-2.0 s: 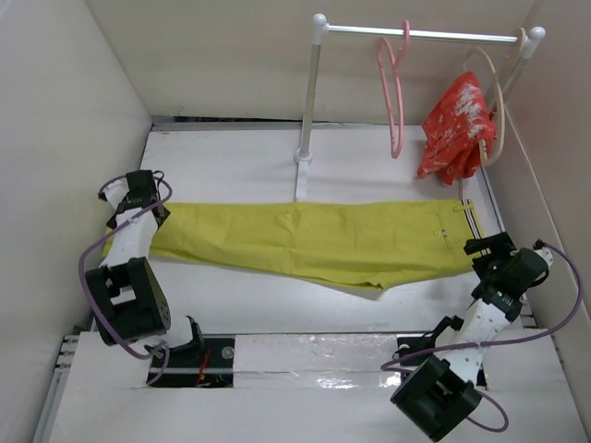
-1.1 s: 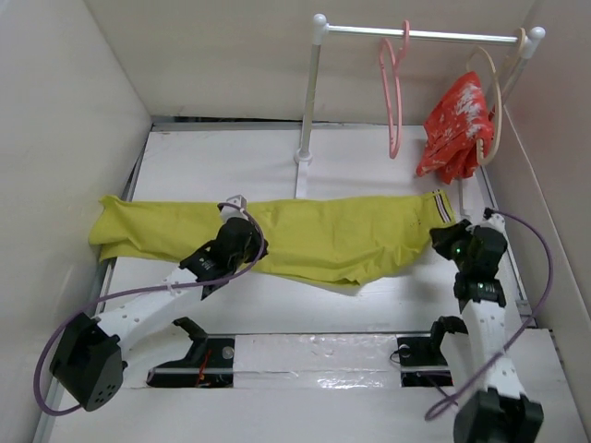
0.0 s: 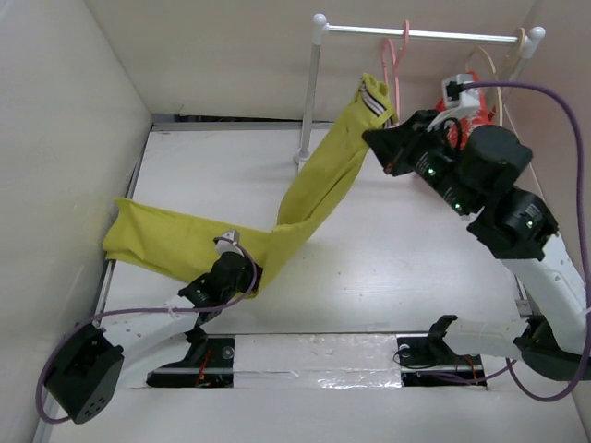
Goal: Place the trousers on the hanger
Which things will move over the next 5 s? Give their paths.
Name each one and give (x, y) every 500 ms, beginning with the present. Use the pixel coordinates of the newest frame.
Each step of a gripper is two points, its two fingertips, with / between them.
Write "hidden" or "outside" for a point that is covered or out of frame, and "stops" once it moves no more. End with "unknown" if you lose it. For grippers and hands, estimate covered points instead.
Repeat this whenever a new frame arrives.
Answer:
yellow-green trousers: (263, 218) (315, 231) (306, 240) (288, 255) (268, 269) (268, 269) (268, 269) (282, 253) stops
pink hanger: (393, 90) (393, 90) (393, 90) (393, 90) (392, 90) (392, 90) (392, 90) (392, 90) (392, 90) (391, 89) (402, 76)
robot's left gripper: (263, 273)/(265, 272) (351, 274)/(353, 274) (282, 207)/(293, 202) (181, 166)/(194, 160) (164, 177)/(180, 170) (257, 232)/(268, 230) (301, 268)/(313, 268) (292, 267)/(305, 266) (301, 224)/(303, 224) (294, 228)/(306, 230) (295, 228)/(308, 231)
robot's right gripper: (366, 130)/(366, 130) (378, 125)/(378, 125) (347, 118)/(347, 118) (230, 168)/(230, 168) (196, 285)/(212, 271) (336, 252)/(353, 251) (359, 258)/(361, 258) (366, 210)/(375, 214) (398, 166)/(399, 166) (377, 108)/(395, 111) (396, 112)/(397, 112)

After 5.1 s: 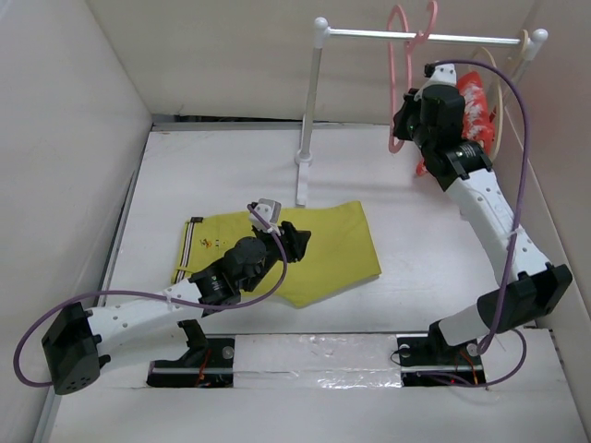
pink hanger: (404, 74) (396, 131) (377, 187) (375, 195) (376, 200) (374, 204) (370, 217) (366, 231) (378, 251) (373, 248) (368, 247)
robot's left gripper: (295, 227)/(309, 231) (299, 228)/(314, 233) (362, 185)/(383, 192) (379, 180)/(398, 186) (378, 179)/(388, 182) (368, 186)/(389, 192) (383, 163)/(390, 164) (362, 195)/(366, 195) (361, 224)/(364, 223) (341, 222)/(344, 220) (340, 224)/(342, 222)
robot's right gripper: (398, 114)/(398, 114) (403, 170)/(404, 170) (385, 227)/(386, 227) (382, 230)/(382, 230) (384, 235)/(384, 235) (381, 237)/(382, 237) (379, 237)/(379, 237) (377, 242)/(398, 239) (389, 238)/(389, 238) (370, 247)/(379, 247) (363, 243)/(374, 243)

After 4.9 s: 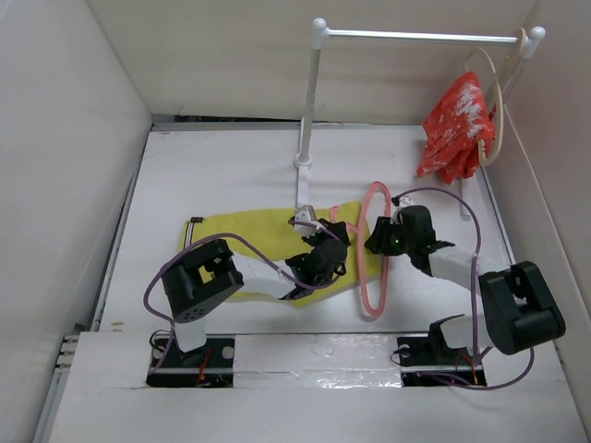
yellow-green trousers: (282, 253) (282, 255) (307, 253) (318, 249) (325, 248) (321, 251) (322, 250) (327, 243) (329, 239) (324, 239) (346, 207)
pink hanger: (370, 247) (363, 247) (334, 250) (313, 257) (308, 255) (303, 252) (308, 246) (320, 234) (322, 225) (321, 218) (351, 172)
robot's left gripper: (340, 223)/(343, 222) (331, 224)/(334, 223) (304, 229)/(307, 228) (283, 237)/(286, 236) (279, 234)/(282, 233) (284, 227)/(287, 226) (296, 217)/(299, 217) (305, 205)/(309, 205) (311, 197)/(314, 197) (314, 153)/(348, 157) (239, 180)/(265, 178)
robot's right gripper: (364, 244)/(375, 244) (367, 246)/(367, 246) (392, 237)/(392, 237) (407, 239)/(407, 239) (414, 235)/(414, 235) (408, 234)/(418, 238) (378, 225)/(392, 223) (307, 261)/(319, 259) (300, 254)/(303, 254) (302, 239)/(303, 240) (335, 181)/(335, 183)

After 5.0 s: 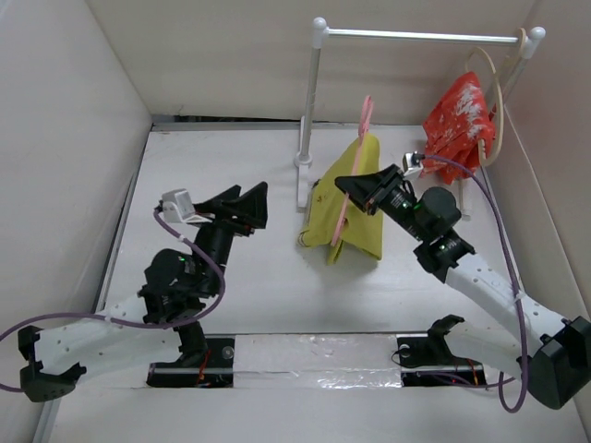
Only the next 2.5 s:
yellow-green trousers: (347, 205) (388, 162) (384, 141) stops
pink hanger: (353, 169) (385, 108) (388, 88) stops
robot's left gripper: (241, 185)/(267, 182) (254, 218)/(282, 218) (256, 218)/(283, 218) (257, 218)/(284, 219) (258, 219)/(284, 220) (264, 226)/(292, 228)
robot's right gripper: (337, 176)/(337, 178) (360, 116)/(361, 119) (369, 91)/(370, 94) (366, 96)/(366, 99) (375, 103)/(383, 117) (373, 195)/(387, 187)

